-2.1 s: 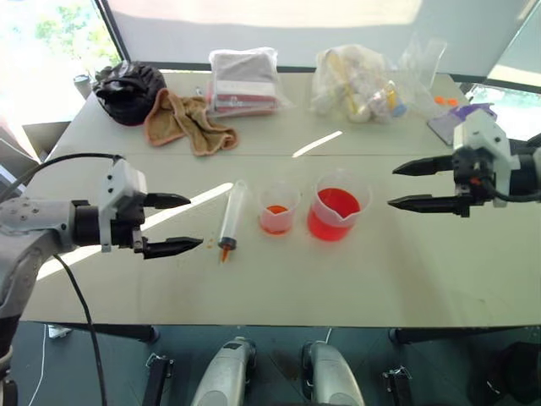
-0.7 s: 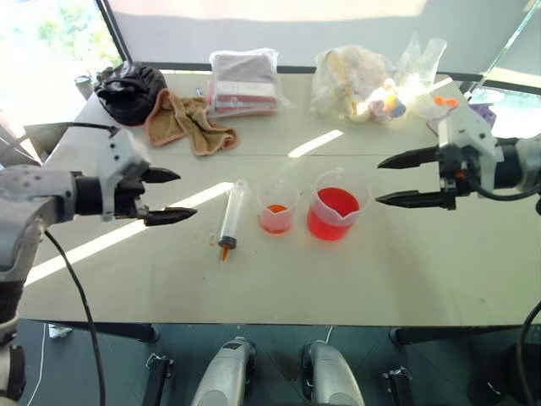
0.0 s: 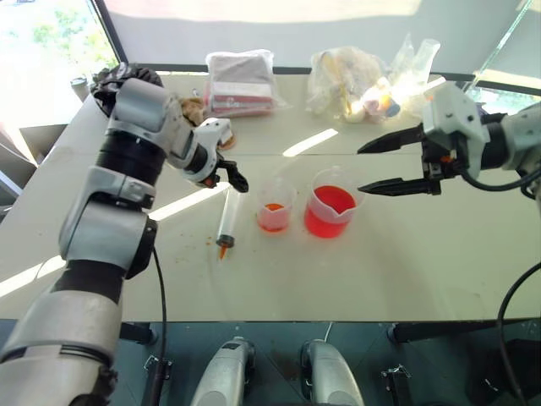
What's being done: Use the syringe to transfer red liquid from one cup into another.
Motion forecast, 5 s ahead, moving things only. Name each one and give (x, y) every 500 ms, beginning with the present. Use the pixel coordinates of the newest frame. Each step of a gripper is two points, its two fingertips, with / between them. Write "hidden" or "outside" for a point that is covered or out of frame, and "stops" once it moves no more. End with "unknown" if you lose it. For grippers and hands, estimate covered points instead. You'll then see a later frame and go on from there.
clear syringe with orange tip: (232, 219) (232, 219) (259, 160) (294, 85) (346, 66) (372, 148) (364, 175) (364, 174) (362, 169) (365, 162) (369, 158)
left gripper: (246, 191)/(232, 179) (249, 213)/(223, 205) (278, 153)/(255, 143) (315, 77)/(293, 65) (371, 57)/(348, 42) (396, 144)/(377, 125) (386, 180)/(368, 159) (386, 178)/(367, 156) (383, 173)/(364, 152) stops
right gripper: (357, 189)/(356, 152) (354, 188)/(355, 150) (362, 178)/(366, 140) (372, 165)/(381, 129) (390, 147)/(405, 115) (398, 140)/(419, 112) (377, 138)/(401, 117) (364, 147)/(388, 130) (364, 138)/(380, 127) (367, 125)/(382, 115) (373, 118)/(388, 108)

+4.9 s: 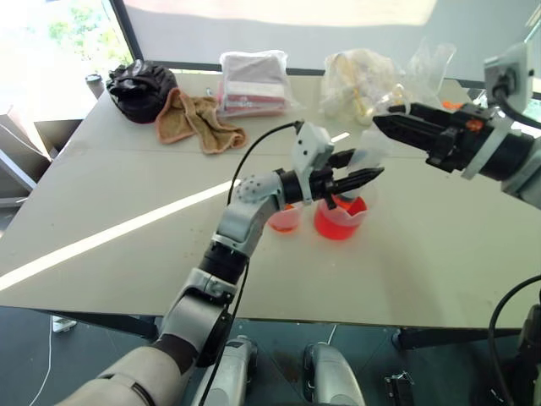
clear syringe with orange tip: (369, 158) (369, 159) (372, 131) (376, 103) (315, 109) (299, 128) (299, 139) (299, 141) (301, 151) (299, 157) (296, 166)
left gripper: (385, 168)/(363, 149) (382, 173)/(363, 153) (390, 144)/(367, 126) (398, 115)/(372, 100) (335, 120)/(311, 107) (317, 137)/(295, 124) (317, 147)/(296, 133) (317, 149)/(296, 134) (320, 156)/(298, 141) (318, 159)/(297, 144) (317, 161)/(296, 145)
right gripper: (373, 118)/(388, 108) (374, 118)/(389, 107) (394, 95)/(411, 86) (414, 72)/(433, 66) (392, 70)/(410, 64) (346, 75)/(364, 69) (305, 77)/(322, 72) (293, 76)/(307, 71) (292, 88)/(304, 83) (290, 102)/(302, 96) (289, 116)/(301, 110)

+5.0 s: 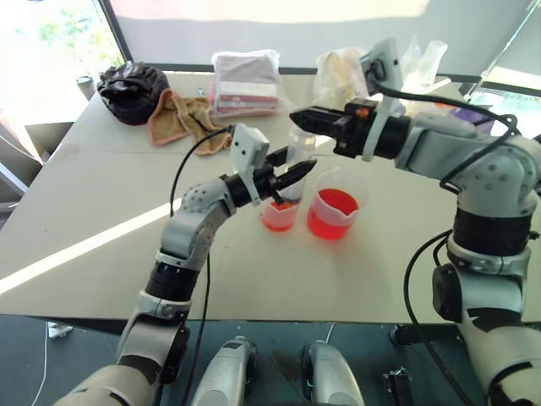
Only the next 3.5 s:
clear syringe with orange tip: (296, 166) (284, 158) (269, 139) (269, 118) (211, 126) (222, 195) (247, 218) (227, 213)
left gripper: (317, 161)/(296, 145) (302, 154)/(283, 140) (285, 135)/(264, 124) (287, 107)/(262, 105) (220, 112)/(203, 107) (238, 184)/(220, 175) (260, 197)/(243, 183) (241, 174)/(216, 171)
right gripper: (289, 116)/(301, 110) (280, 124)/(294, 115) (295, 121)/(312, 110) (358, 93)/(376, 85) (350, 118)/(367, 108) (336, 213)/(342, 182) (334, 218)/(341, 186) (341, 229)/(346, 197)

